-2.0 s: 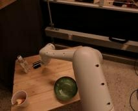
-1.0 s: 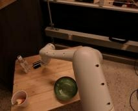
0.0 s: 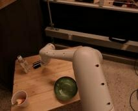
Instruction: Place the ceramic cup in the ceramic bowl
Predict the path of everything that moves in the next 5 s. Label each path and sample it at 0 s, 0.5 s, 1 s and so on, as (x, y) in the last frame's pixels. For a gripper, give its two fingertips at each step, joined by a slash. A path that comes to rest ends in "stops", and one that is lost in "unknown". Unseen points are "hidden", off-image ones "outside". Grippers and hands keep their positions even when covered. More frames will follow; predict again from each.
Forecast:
robot's right gripper: (43, 66)/(43, 65) (43, 66)/(43, 65) (42, 66)/(43, 65) (41, 68)/(42, 67) (42, 68)/(42, 67) (36, 71)/(37, 70) (27, 80)/(28, 79) (26, 84)/(30, 78) (25, 88)/(33, 75) (22, 94)/(30, 79) (21, 96)/(29, 80)

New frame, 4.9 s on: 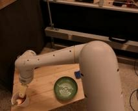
white ceramic cup: (20, 99) (20, 99) (20, 99) (20, 99) (22, 99) (24, 96) (26, 92) (29, 87) (37, 83) (49, 83) (58, 83)
robot's right gripper: (21, 96)/(29, 80) (21, 95)/(29, 80) (21, 94)/(30, 78) (23, 94)/(31, 78) (24, 93)/(33, 79) (27, 90)/(31, 83) (29, 85)/(29, 84) (28, 80)/(28, 79) (39, 76)/(39, 75) (53, 77)/(54, 76) (64, 76)/(65, 76)

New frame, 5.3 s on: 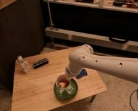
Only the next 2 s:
white ceramic cup: (63, 82) (62, 83) (60, 84) (61, 83) (63, 82)
robot's right gripper: (68, 77)/(68, 77) (67, 80)/(69, 79) (59, 82)/(68, 75) (58, 83)/(69, 74) (60, 83)/(71, 75)

